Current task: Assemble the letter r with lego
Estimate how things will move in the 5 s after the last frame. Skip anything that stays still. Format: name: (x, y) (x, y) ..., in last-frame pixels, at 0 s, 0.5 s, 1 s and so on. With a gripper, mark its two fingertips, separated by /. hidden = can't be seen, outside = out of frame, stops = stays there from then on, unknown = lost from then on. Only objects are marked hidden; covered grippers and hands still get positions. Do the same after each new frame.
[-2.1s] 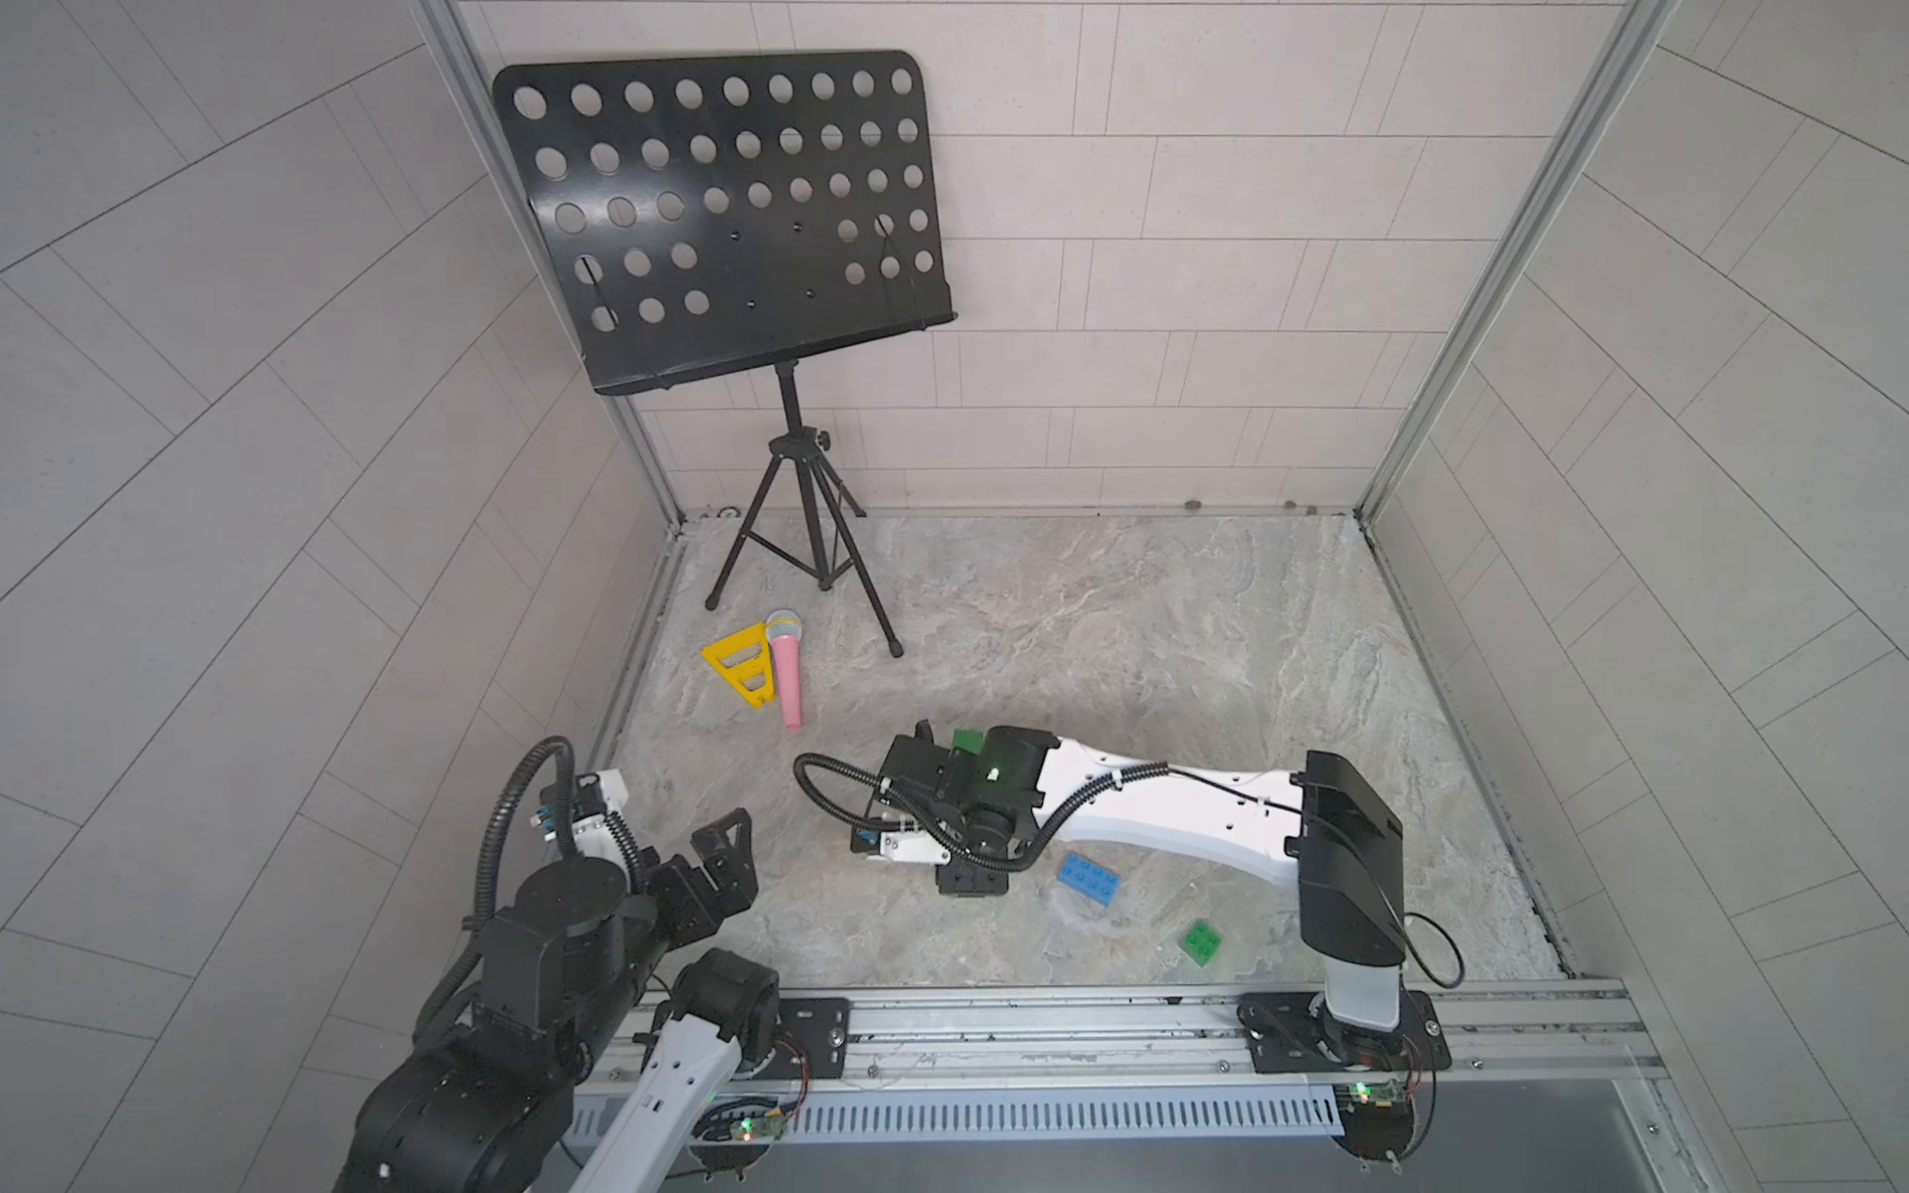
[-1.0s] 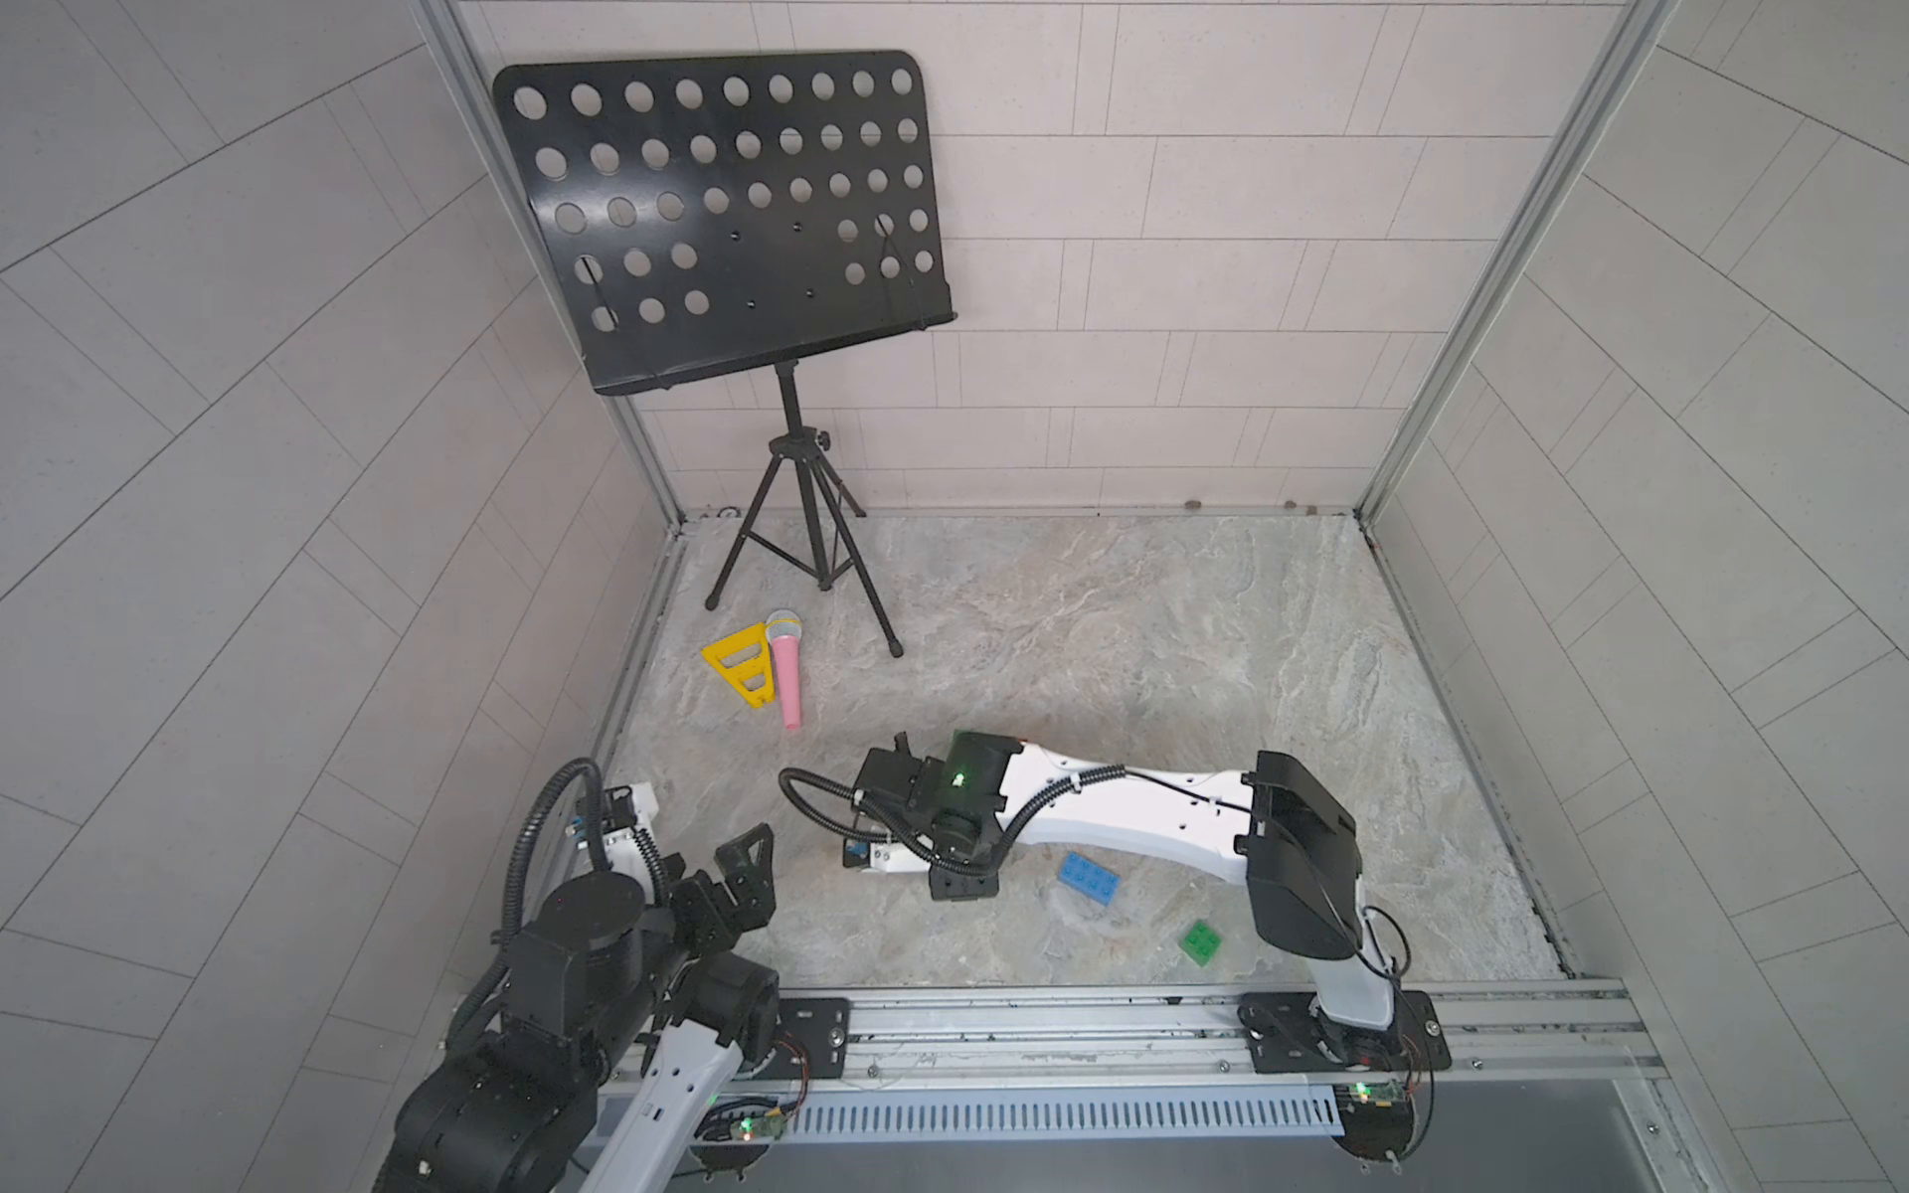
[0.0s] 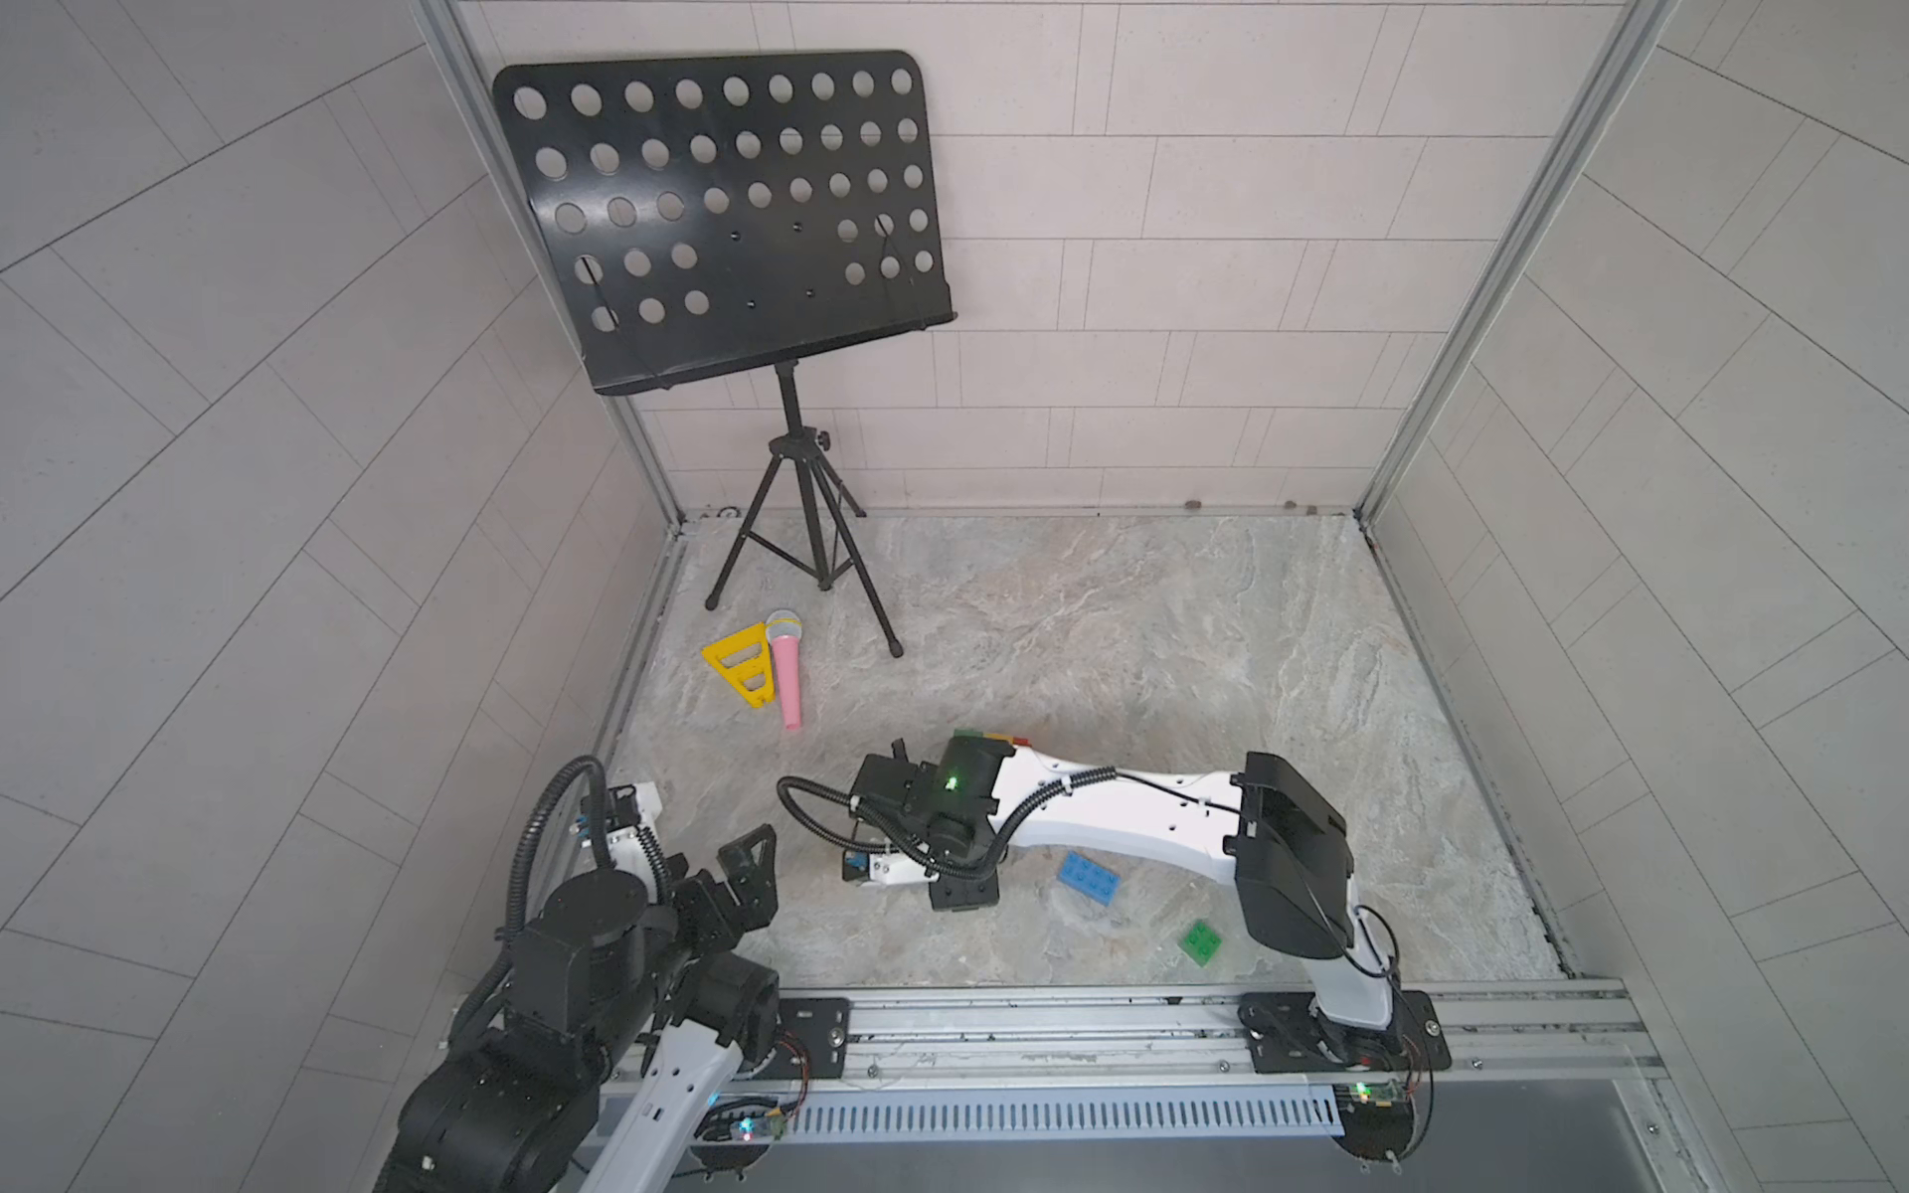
green square lego brick: hidden hidden hidden (1058, 823) (1083, 819) (1102, 812) (1114, 801) (1126, 789) (1139, 783) (1152, 787) (1160, 787)
green square lego brick: hidden hidden hidden hidden hidden (1018, 833) (947, 798) (875, 764) (832, 743) stops
left gripper: (722, 850)/(773, 823) (725, 846)/(778, 821) (770, 830)/(820, 822) (905, 786)/(954, 817) (988, 779)/(1027, 817) (1012, 760)/(1042, 802) (949, 721)/(969, 763) (885, 682)/(897, 724) (843, 673)/(858, 707) (834, 709)/(869, 722) (808, 734)/(874, 737)
right gripper: (937, 898)/(990, 895) (951, 882)/(1005, 881) (991, 862)/(1040, 863) (1061, 838)/(1087, 819) (1086, 840)/(1111, 812) (1104, 835)/(1128, 803) (1112, 819)/(1137, 790) (1120, 803)/(1146, 777) (1131, 795)/(1157, 771) (1145, 799)/(1172, 775) (1151, 799)/(1178, 775)

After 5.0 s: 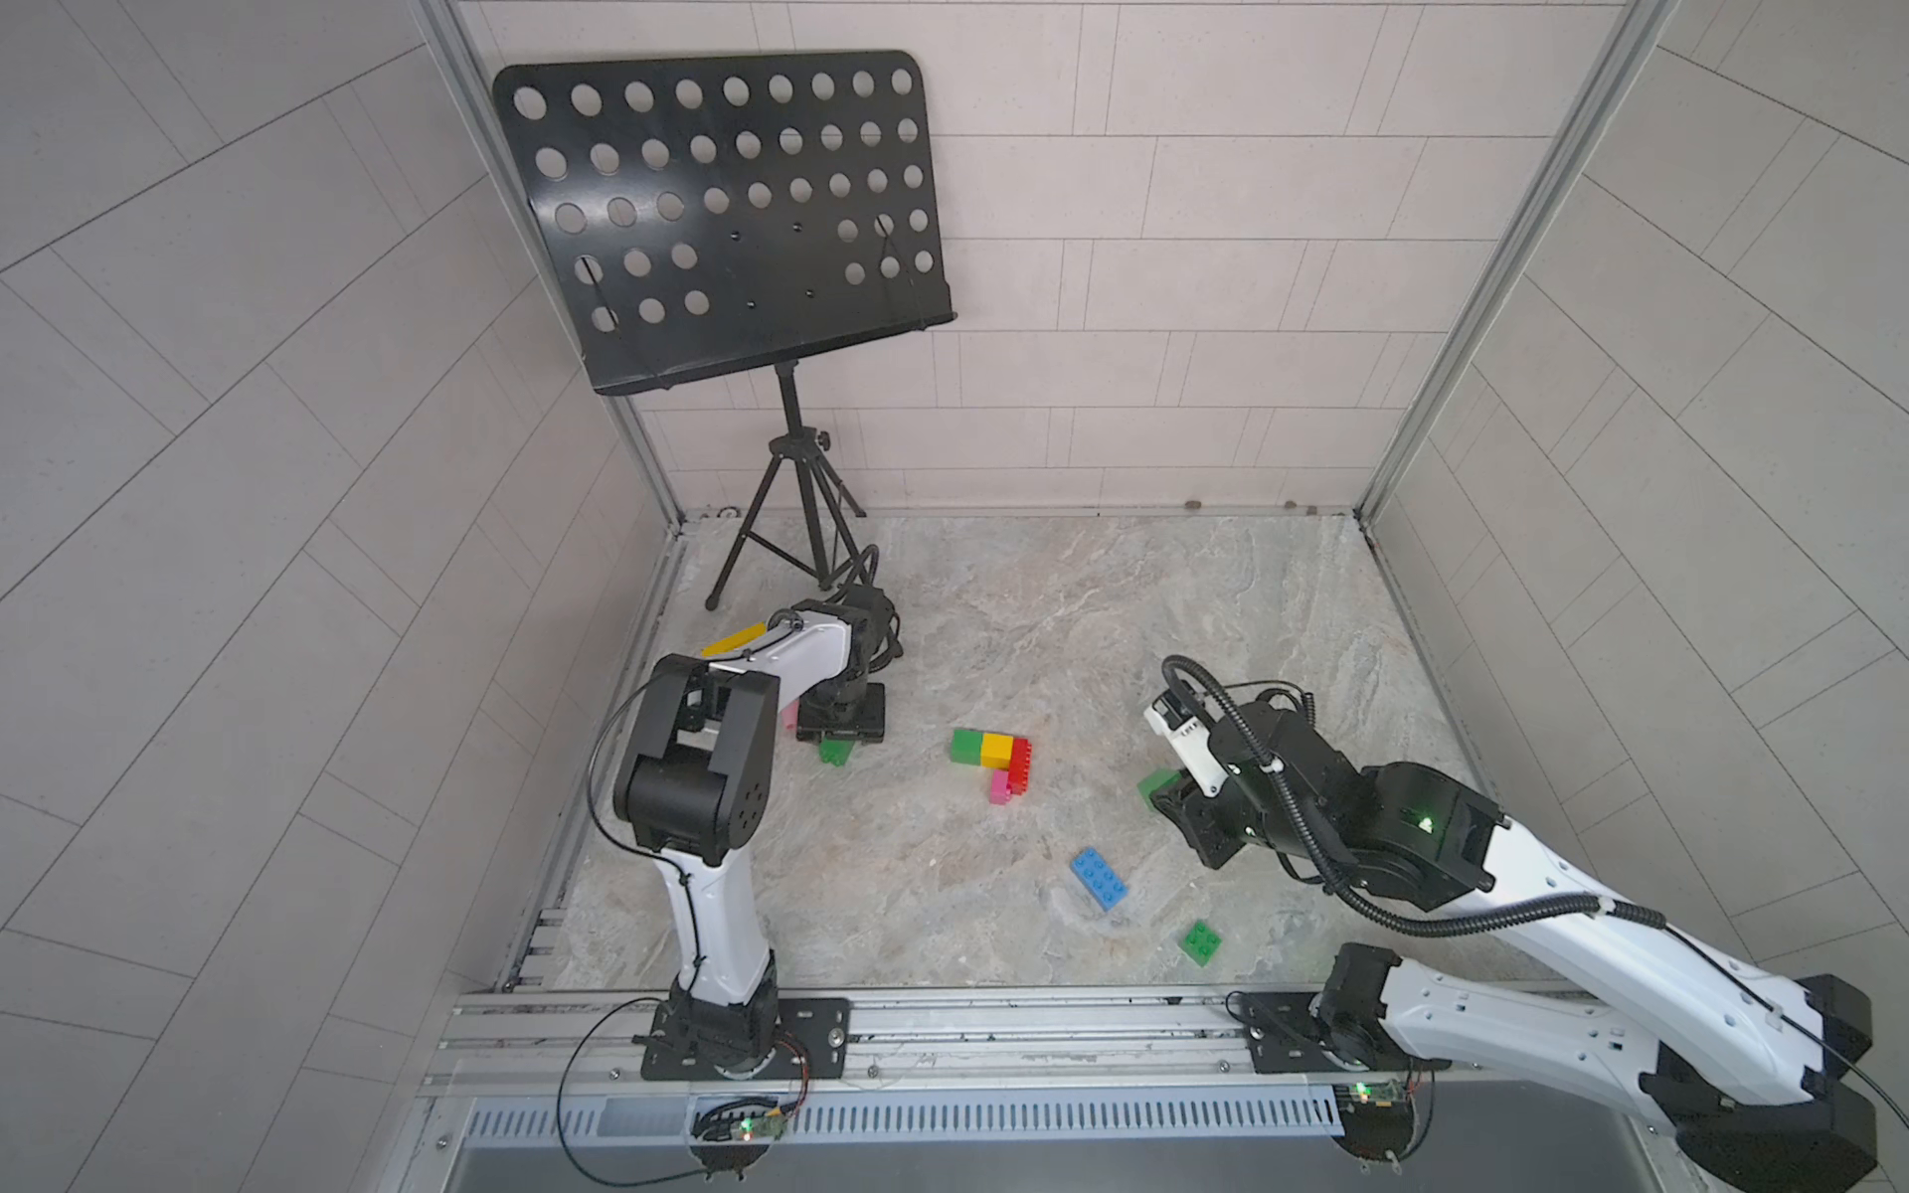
green square lego brick: (1160, 787) (1172, 787) (1199, 793) stops
green square lego brick: (832, 743) hidden (874, 752) (874, 752) hidden hidden hidden hidden hidden hidden hidden
left gripper: (808, 734)/(874, 737) (889, 790)/(946, 767) (931, 707)/(958, 719) (838, 793)/(882, 775) (842, 787)/(887, 785) (845, 788)/(890, 789) (853, 788)/(897, 795) (864, 778)/(907, 787) (862, 775)/(905, 784) (890, 751)/(929, 745) (929, 737)/(966, 721)
right gripper: (1151, 799)/(1178, 775) (1166, 799)/(1193, 775) (1196, 808)/(1226, 781) stops

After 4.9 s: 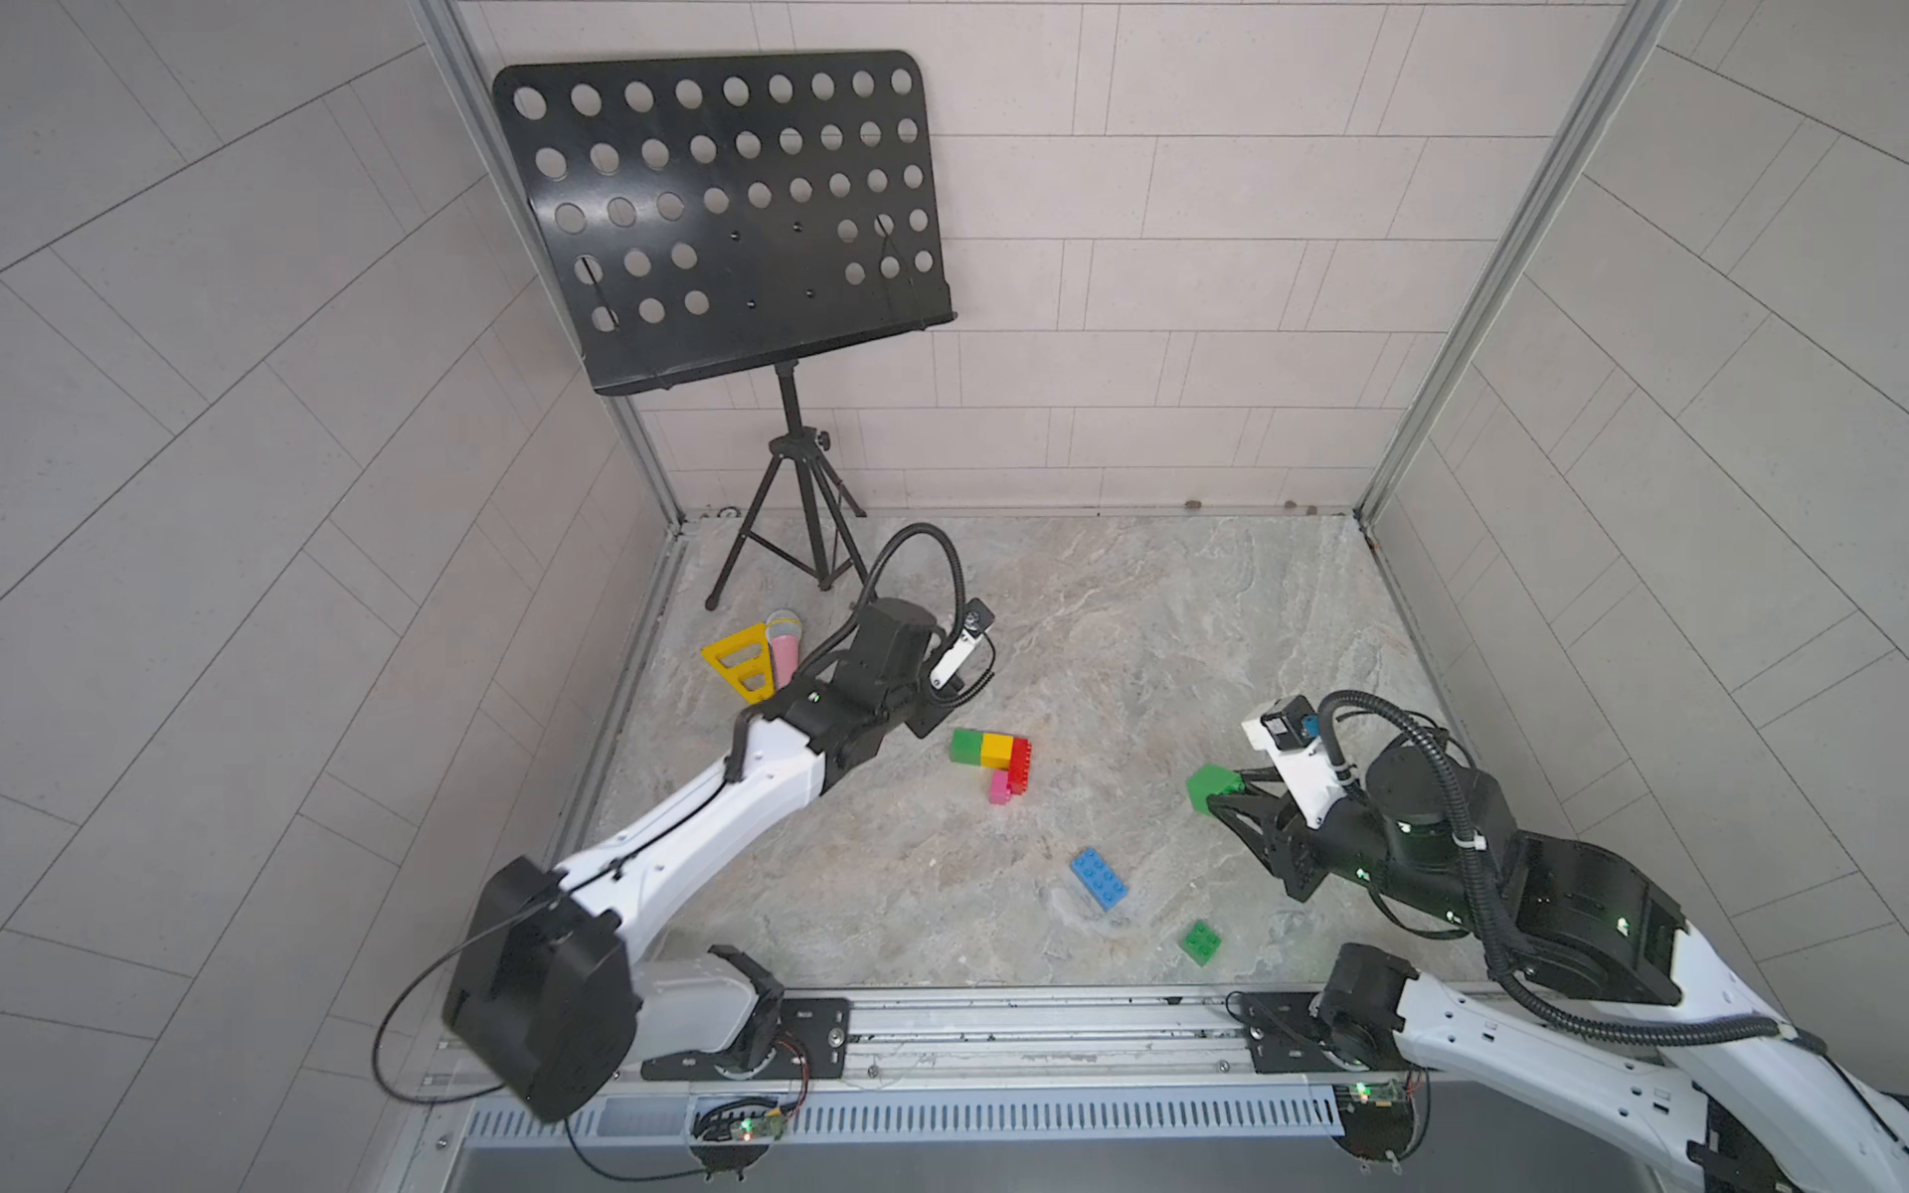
green square lego brick: (1214, 787) (1207, 790) (1201, 786) (1191, 784) (1168, 804) hidden hidden hidden hidden hidden hidden
green square lego brick: hidden (966, 805) (1015, 838) (1040, 850) stops
left gripper: (925, 722)/(960, 698) (941, 781)/(982, 785) (996, 829)/(1033, 841) (1022, 838)/(1061, 845) (1006, 802)/(1062, 797) (897, 766)/(951, 765) (791, 779)/(865, 783) (763, 796)/(846, 800) (801, 813)/(882, 811) stops
right gripper: (1208, 802)/(1241, 775) (1201, 802)/(1234, 775) (1195, 798)/(1228, 773) (1188, 794)/(1218, 770) (1159, 813)/(1186, 786) (1090, 828)/(1117, 804) (1050, 845)/(1081, 831) (1031, 853)/(1065, 843) stops

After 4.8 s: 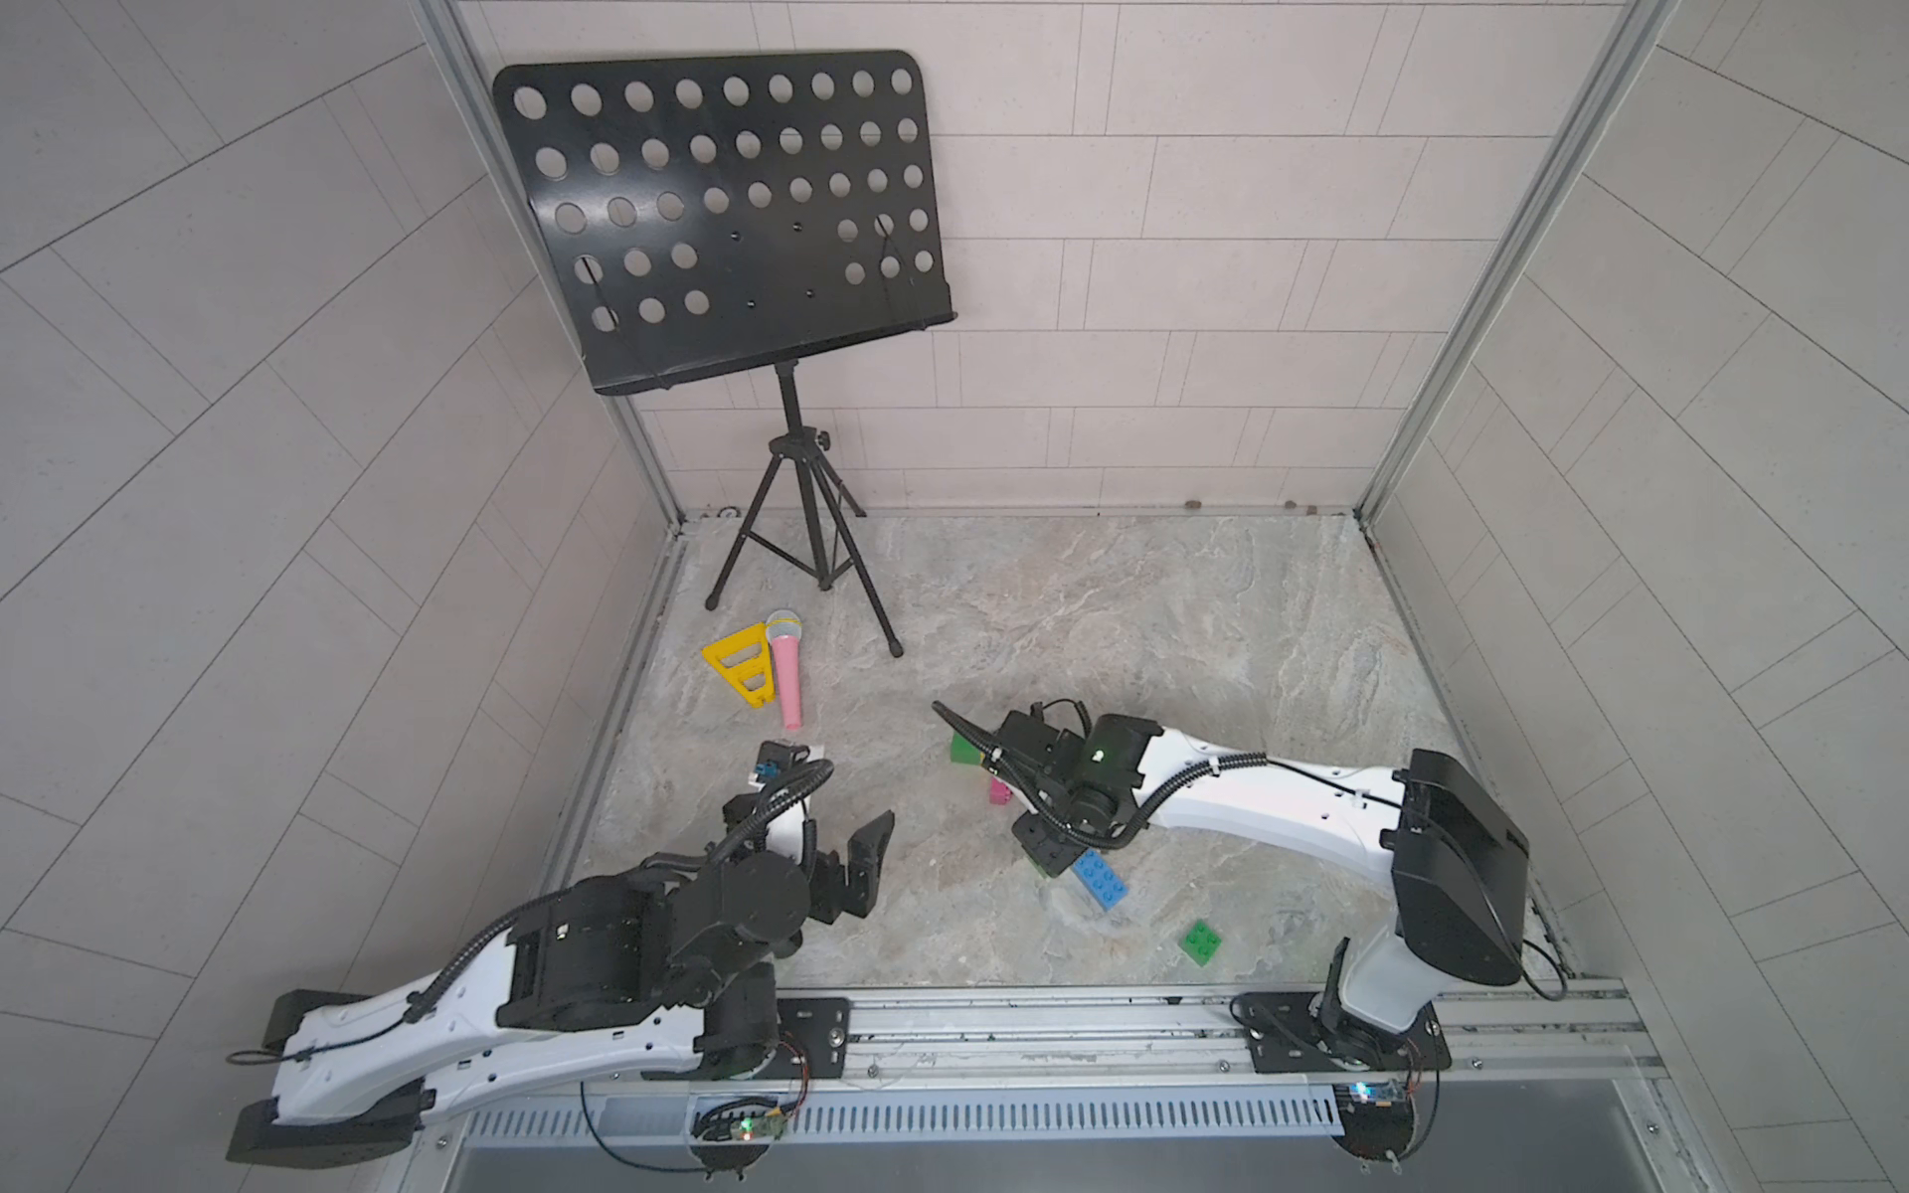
right gripper: (1029, 853)/(1065, 841) (1020, 850)/(1059, 838) (1008, 844)/(1050, 835) (1002, 841)/(1044, 829) (999, 835)/(1044, 826) (999, 838)/(1044, 826) (1002, 840)/(1046, 829) (1012, 829)/(1054, 815) (1096, 880)/(1136, 866) (1178, 938)/(1218, 926) (1173, 951)/(1215, 936)

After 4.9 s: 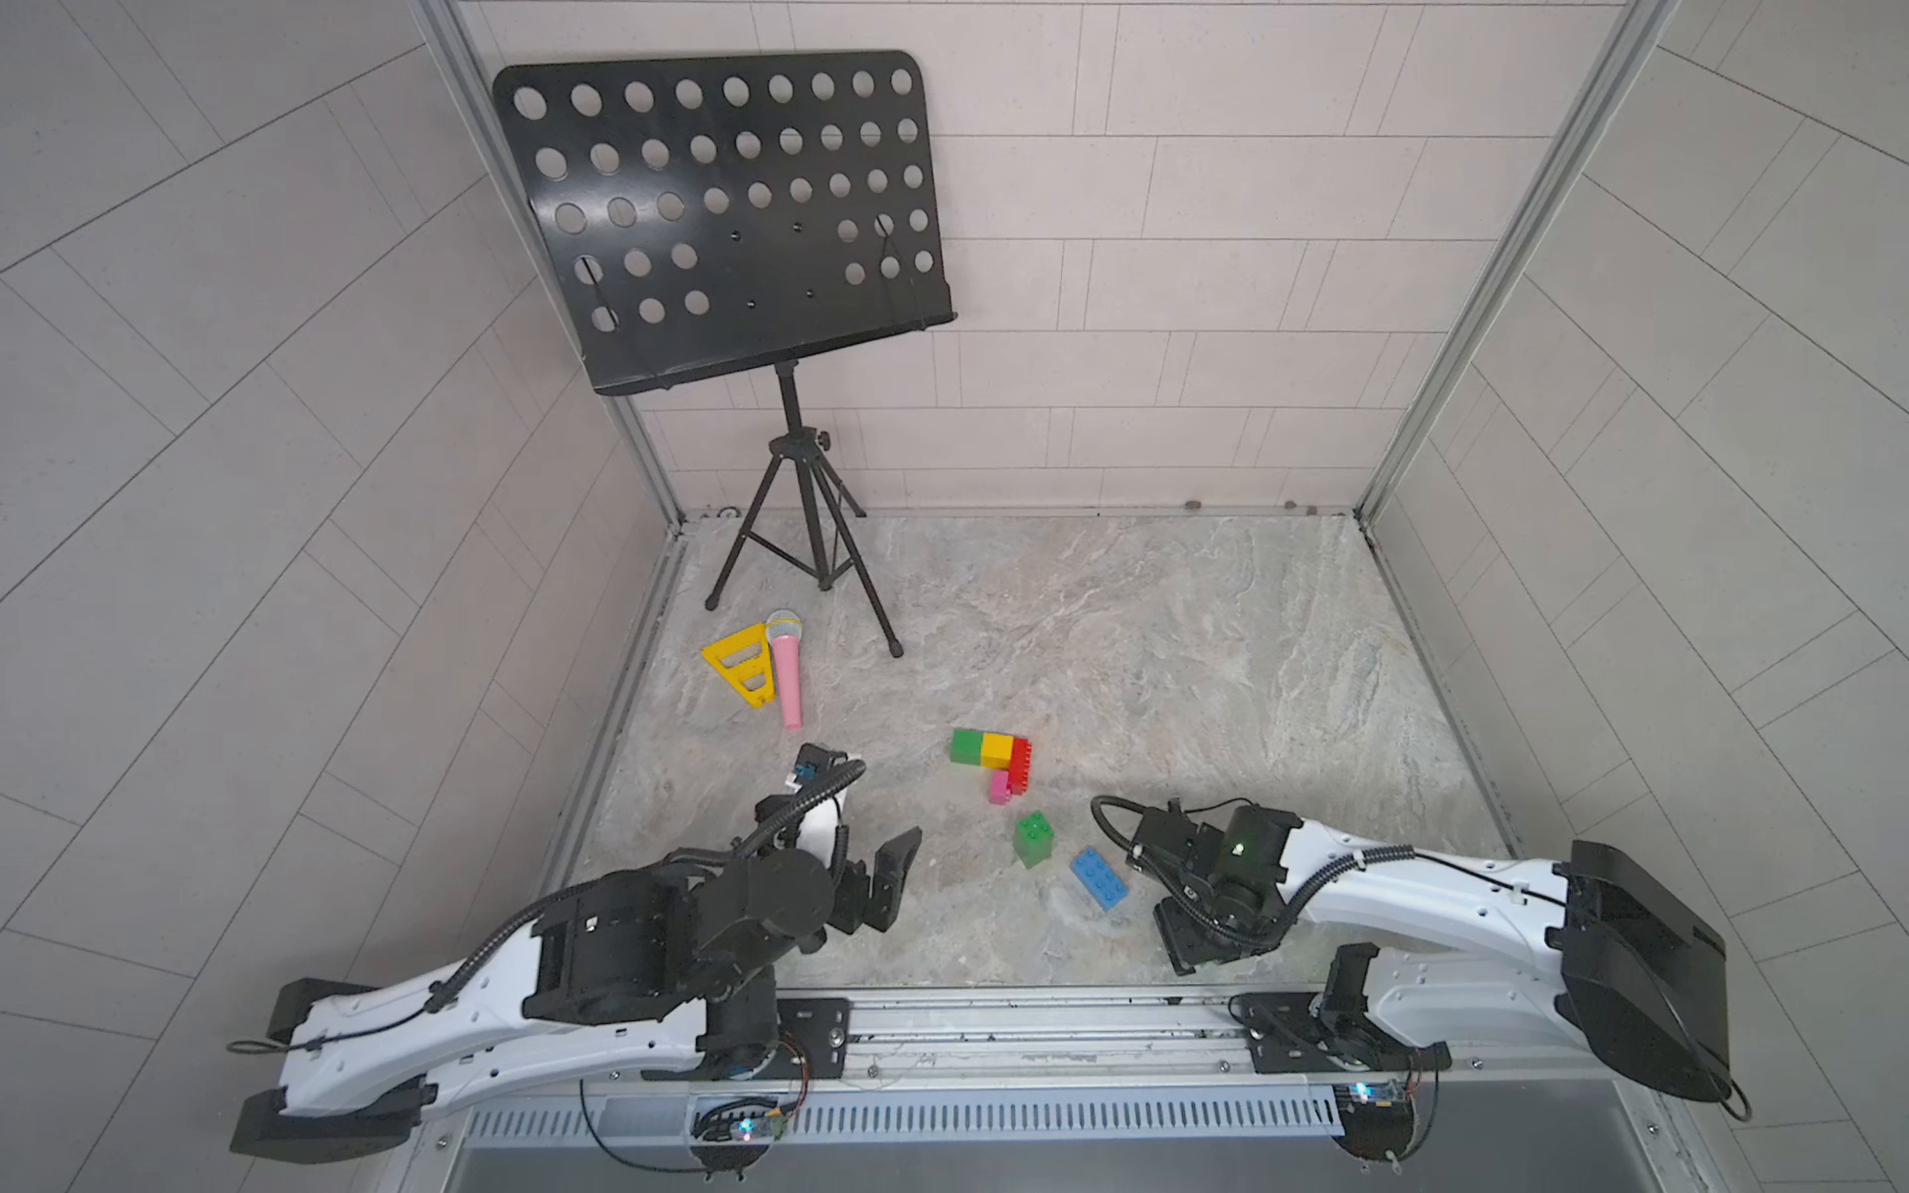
blue rectangular lego brick: (1098, 877) (1098, 877) (1098, 877) (1098, 877) (1098, 877) (1097, 878) (1095, 882) (1099, 865) (1113, 856) (1125, 852) (1128, 849)
left gripper: (847, 823)/(922, 826) (847, 823)/(922, 826) (847, 823)/(922, 826) (848, 824)/(922, 827) (853, 826)/(925, 829) (854, 826)/(925, 830) (858, 826)/(927, 832) (859, 826)/(928, 832) (866, 826)/(929, 834) (875, 826)/(932, 837) (886, 828)/(936, 841)
right gripper: (1178, 957)/(1220, 942) (1154, 926)/(1194, 912) (1129, 896)/(1169, 881) (1108, 871)/(1147, 857) (1096, 874)/(1138, 862) (1076, 889)/(1118, 874) (1074, 889)/(1116, 874) (1080, 869)/(1122, 856) (1094, 861)/(1134, 847) (1104, 857)/(1143, 842) (1107, 853)/(1146, 838)

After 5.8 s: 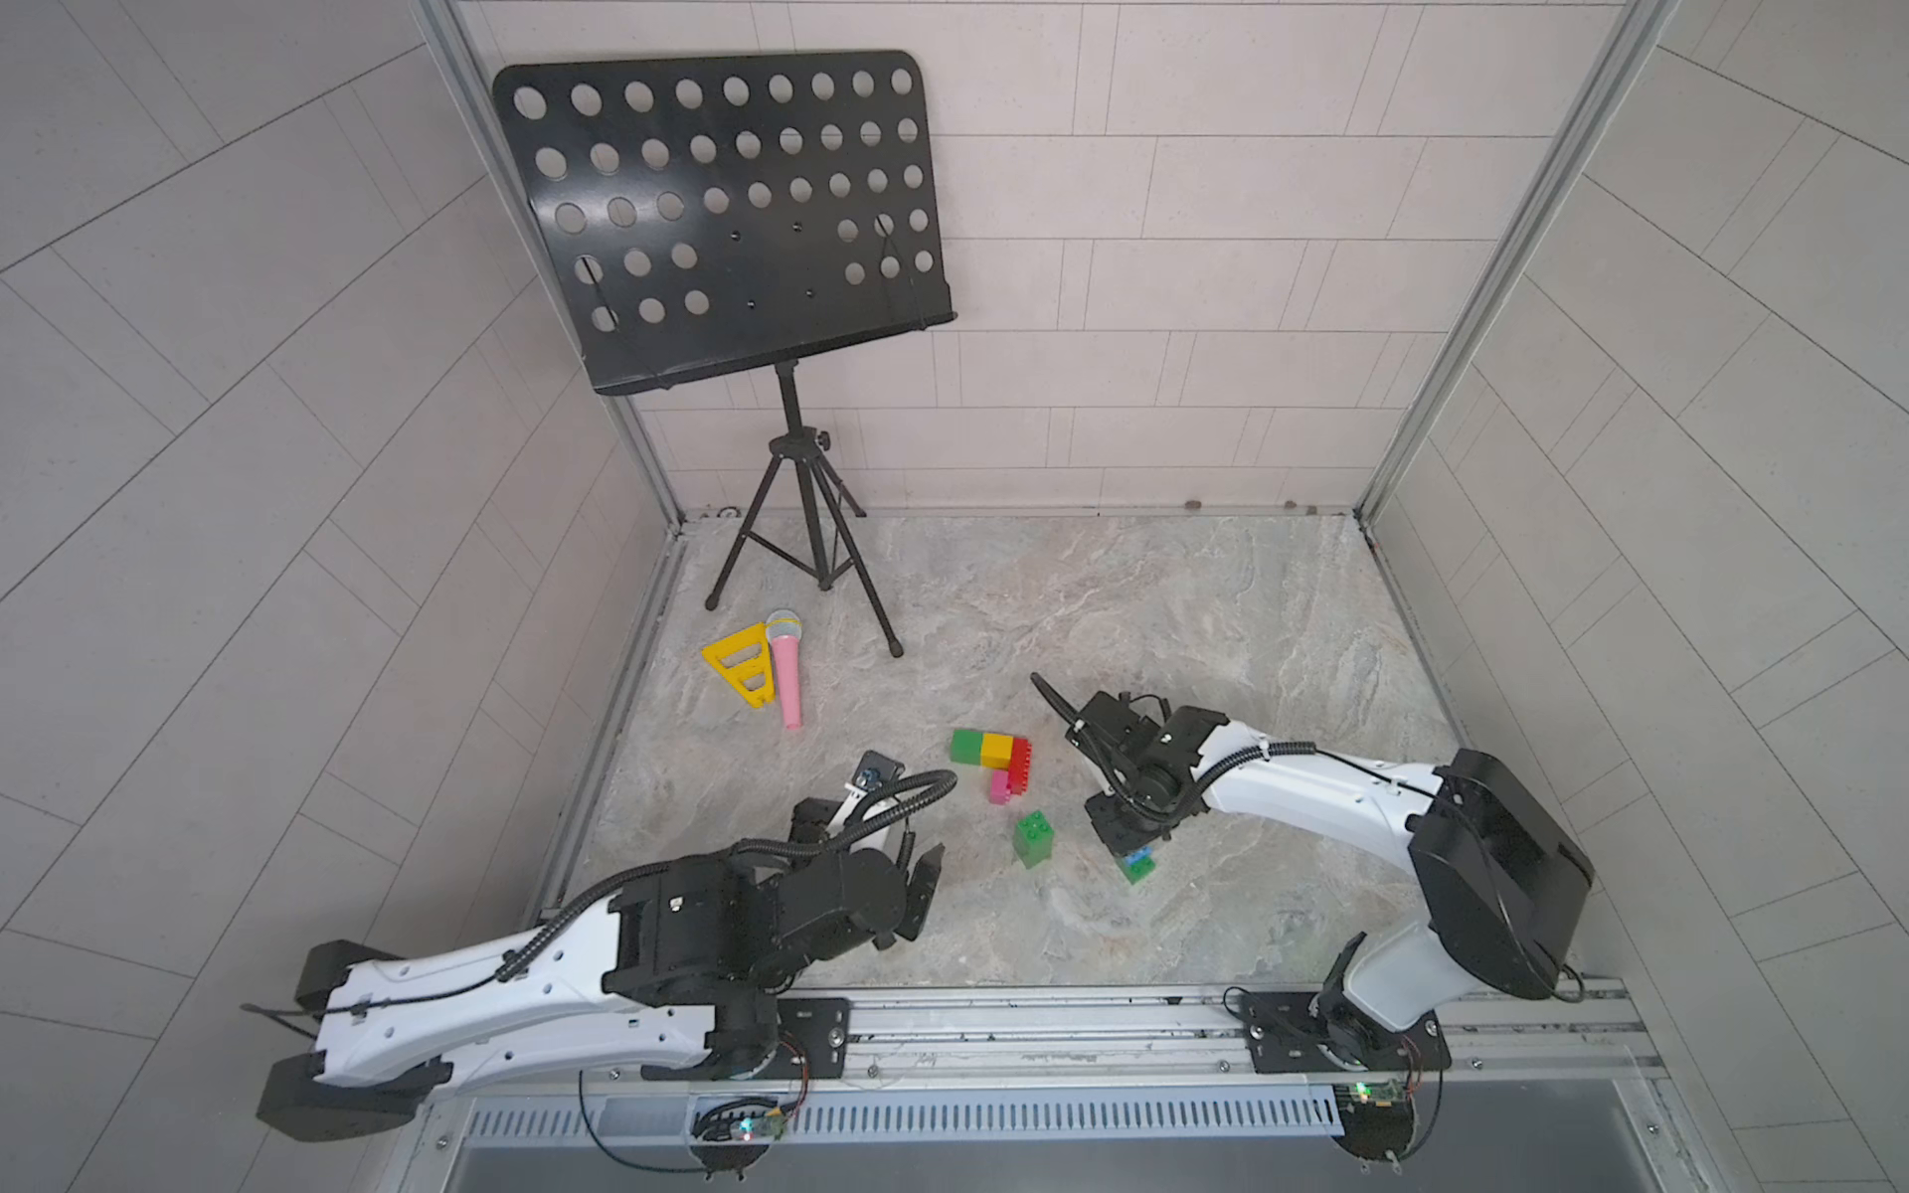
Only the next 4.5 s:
blue rectangular lego brick: (1131, 847) hidden hidden hidden hidden hidden (1089, 832) stops

